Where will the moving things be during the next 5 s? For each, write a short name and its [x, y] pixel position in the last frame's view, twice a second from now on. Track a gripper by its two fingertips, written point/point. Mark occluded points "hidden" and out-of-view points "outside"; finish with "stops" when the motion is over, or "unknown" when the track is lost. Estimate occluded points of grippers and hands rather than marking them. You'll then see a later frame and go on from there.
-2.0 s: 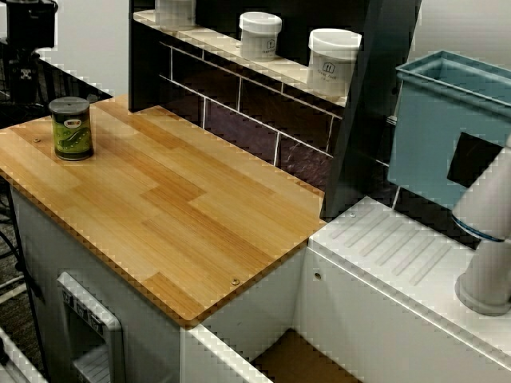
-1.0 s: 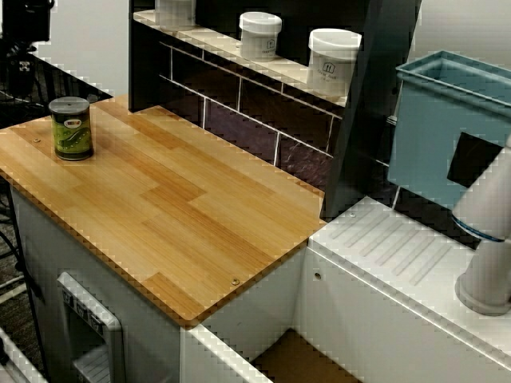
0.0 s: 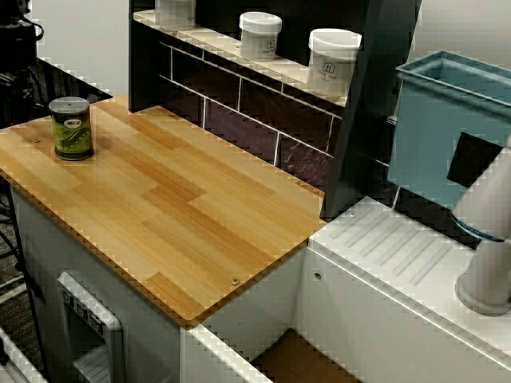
green food can: [72, 129] [72, 129] [76, 138] [92, 149] [103, 163] [112, 178] [117, 187] stops
black robot gripper: [19, 120]/[1, 112] [42, 109]/[19, 101] [53, 126]/[31, 115] [72, 135]/[49, 125] [84, 146]/[60, 135] [92, 158]/[66, 146] [84, 167]/[60, 153] [54, 170]/[35, 154] [37, 183]/[24, 164] [52, 205]/[42, 183] [81, 221]/[73, 197]

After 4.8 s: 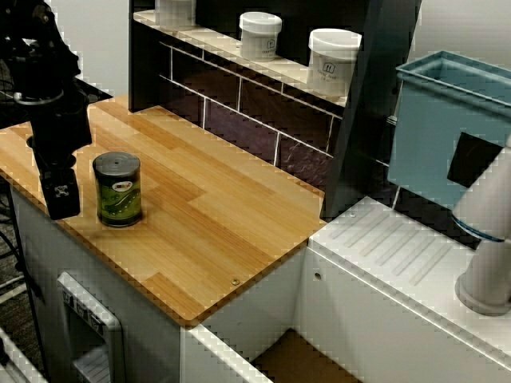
green food can: [118, 190] [124, 189] [155, 184] [181, 180] [188, 176] stops
black robot gripper: [65, 217]/[57, 192] [103, 222]/[95, 198] [136, 203]/[125, 181] [165, 184]/[153, 165] [162, 171]/[156, 152] [135, 156]/[141, 137] [108, 142]/[126, 122] [123, 135]/[142, 115] [151, 164]/[174, 141] [180, 171]/[202, 150] [204, 183]/[223, 161]

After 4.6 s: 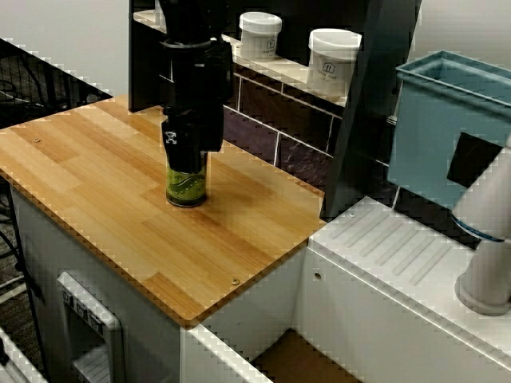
green food can: [187, 172] [187, 172] [187, 172] [173, 169] [137, 156] [104, 142] [92, 137] [89, 136] [89, 136] [95, 140] [106, 147]
black robot gripper: [186, 172]/[208, 151] [208, 186]/[227, 164] [208, 193]/[226, 172] [186, 194]/[208, 174] [142, 164]/[169, 147] [100, 131]/[132, 117] [83, 118]/[113, 107] [63, 104]/[93, 93] [43, 99]/[75, 87] [48, 117]/[81, 103] [64, 141]/[97, 127]

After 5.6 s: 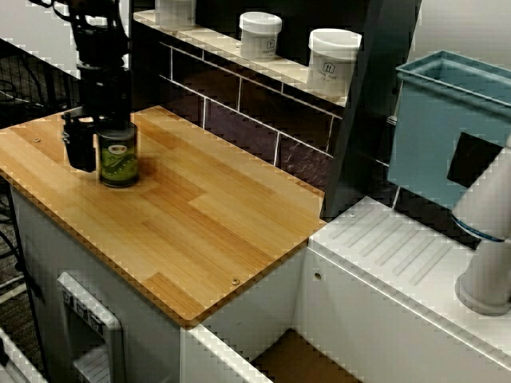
green food can: [118, 155] [165, 179] [194, 208] [198, 215] stops
black robot gripper: [84, 171]/[117, 155] [129, 191]/[160, 173] [152, 228]/[185, 206] [151, 223]/[182, 201] [131, 183]/[156, 165] [110, 156]/[124, 135] [117, 155]/[126, 132] [146, 176]/[161, 150] [160, 190]/[188, 165] [172, 210]/[207, 185] [186, 234]/[223, 211]

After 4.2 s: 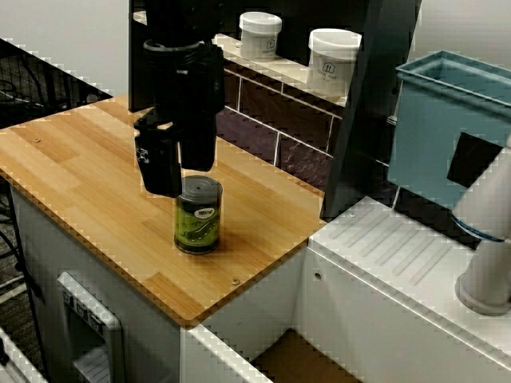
green food can: [198, 215] [198, 215] [198, 215] [194, 212] [171, 197] [144, 180] [96, 148] [95, 141] stops
black robot gripper: [164, 195]/[198, 170] [178, 220]/[214, 195] [191, 244]/[229, 221] [204, 261]/[237, 239] [175, 235]/[210, 217] [140, 200]/[178, 186] [85, 129]/[124, 120] [70, 121]/[106, 111] [59, 110]/[94, 101] [51, 114]/[84, 103] [48, 129]/[80, 114]

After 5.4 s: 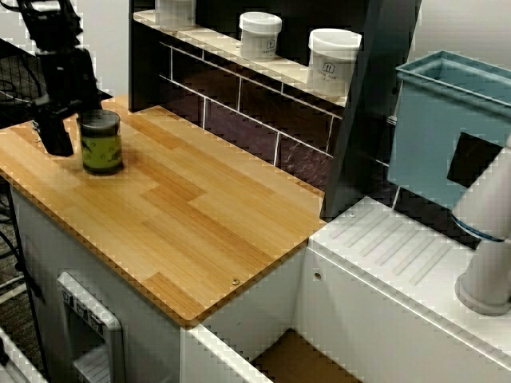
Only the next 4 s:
green food can: [101, 142] [131, 157] [148, 171] [160, 183] [166, 187] [171, 188] stops
black robot gripper: [61, 156]/[94, 137] [101, 168]/[133, 150] [116, 183]/[147, 162] [124, 198]/[155, 175] [106, 181]/[127, 159] [81, 155]/[91, 135] [77, 140]/[76, 122] [107, 150]/[86, 127] [123, 165]/[98, 142]

